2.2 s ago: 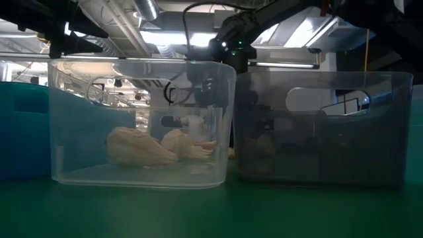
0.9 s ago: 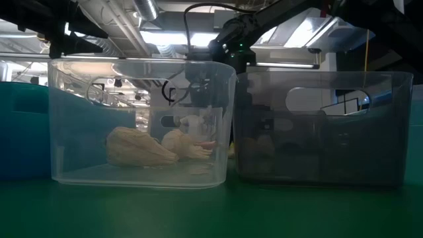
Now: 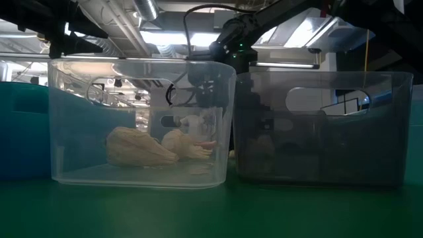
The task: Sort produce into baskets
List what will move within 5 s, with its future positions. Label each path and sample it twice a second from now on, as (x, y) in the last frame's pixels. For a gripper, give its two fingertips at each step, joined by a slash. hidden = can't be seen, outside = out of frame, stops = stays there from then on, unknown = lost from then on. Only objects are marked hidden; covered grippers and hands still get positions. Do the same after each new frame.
beige garlic bulb: (229, 149) hidden hidden (221, 124) (219, 100) hidden (165, 30) hidden hidden (274, 3) (250, 11)
robot's left gripper: (103, 50)/(108, 38) (103, 50)/(108, 38) (103, 50)/(108, 38) (102, 52)/(107, 40) (101, 55)/(106, 44) (100, 55)/(106, 44) (98, 62)/(104, 52) (98, 62)/(104, 52) (98, 62)/(104, 52) (96, 62)/(103, 52) (94, 62)/(103, 53)
robot's right gripper: (232, 150)/(230, 151) (230, 158)/(229, 157) (230, 156)/(230, 156) (220, 136)/(220, 136) (177, 62)/(177, 62) outside (119, 11)/(119, 11) outside outside outside outside

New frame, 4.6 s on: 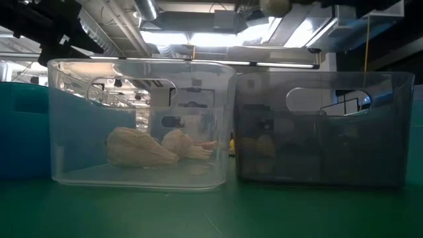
beige garlic bulb: (274, 3) (245, 13) (217, 42) (195, 98) (195, 145) (189, 147) stops
robot's right gripper: outside outside (198, 22)/(198, 22) (167, 59)/(166, 61) (182, 45)/(176, 54) (241, 116)/(240, 118) (235, 137)/(234, 137) (234, 137)/(232, 135) (237, 154)/(237, 149) (238, 158)/(241, 153) (240, 158)/(241, 155)

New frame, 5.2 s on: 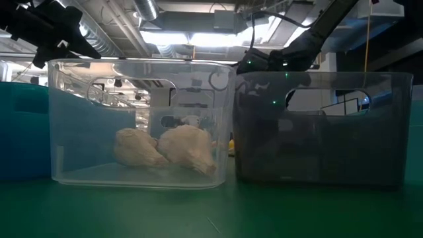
beige garlic bulb: (187, 147) (187, 147) (187, 147) (187, 147) (187, 147) (187, 147) (192, 148) (200, 149) stops
beige garlic bulb: hidden hidden (230, 114) (199, 55) (176, 41) (160, 74) (159, 108) (165, 143) stops
robot's right gripper: (240, 158)/(241, 155) (237, 140)/(238, 139) (214, 111)/(213, 113) (194, 55)/(189, 59) (177, 45)/(170, 50) (156, 78)/(149, 83) (165, 97)/(156, 103) (185, 60)/(181, 63) (251, 122)/(250, 120) (254, 141)/(253, 138) (255, 157)/(255, 153)

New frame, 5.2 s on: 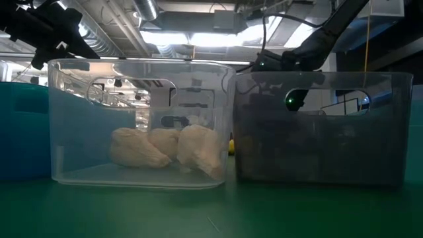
beige garlic bulb: hidden hidden hidden (218, 44) hidden hidden (169, 90) (159, 130) (155, 145) stops
long-necked beige garlic bulb: (136, 149) (136, 149) (136, 149) (136, 149) (136, 149) (136, 149) (131, 149) (118, 150) (113, 151) stops
robot's right gripper: (255, 156)/(255, 153) (255, 156)/(255, 154) (248, 135)/(248, 135) (220, 91)/(219, 93) outside (149, 21)/(147, 28) (161, 78)/(160, 82) (165, 58)/(164, 62) (228, 48)/(224, 51) (277, 70)/(275, 74) (274, 109)/(279, 108)

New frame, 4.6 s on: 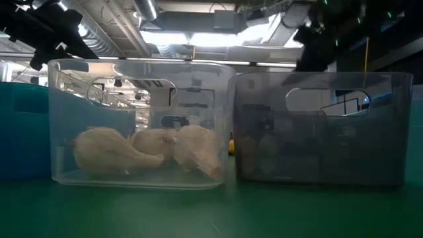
white garlic bulb: hidden hidden hidden hidden hidden hidden hidden hidden (258, 54) (249, 15) (213, 18)
robot's right gripper: (281, 84)/(281, 85) (271, 113)/(277, 113) (261, 129)/(270, 130) (254, 145)/(264, 145) (258, 149)/(266, 148) (259, 149)/(266, 149) (259, 148)/(265, 147) (255, 107)/(261, 110) (245, 51)/(246, 60) (245, 3)/(240, 20) (200, 10)/(196, 28)

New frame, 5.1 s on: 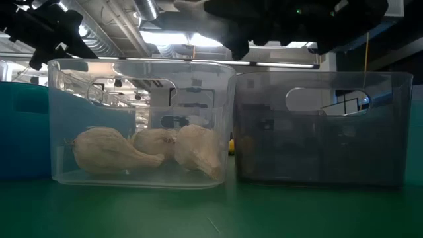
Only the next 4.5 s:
white garlic bulb: (206, 19) (210, 33) (180, 53) (189, 93) (197, 134) stops
robot's right gripper: (199, 10)/(193, 29) (200, 31)/(195, 45) (175, 54)/(170, 66) (177, 77)/(174, 86) (174, 77)/(174, 88) (193, 50)/(191, 57) (229, 73)/(229, 76) (229, 117)/(233, 120) (233, 137)/(238, 139) (232, 145)/(238, 145)

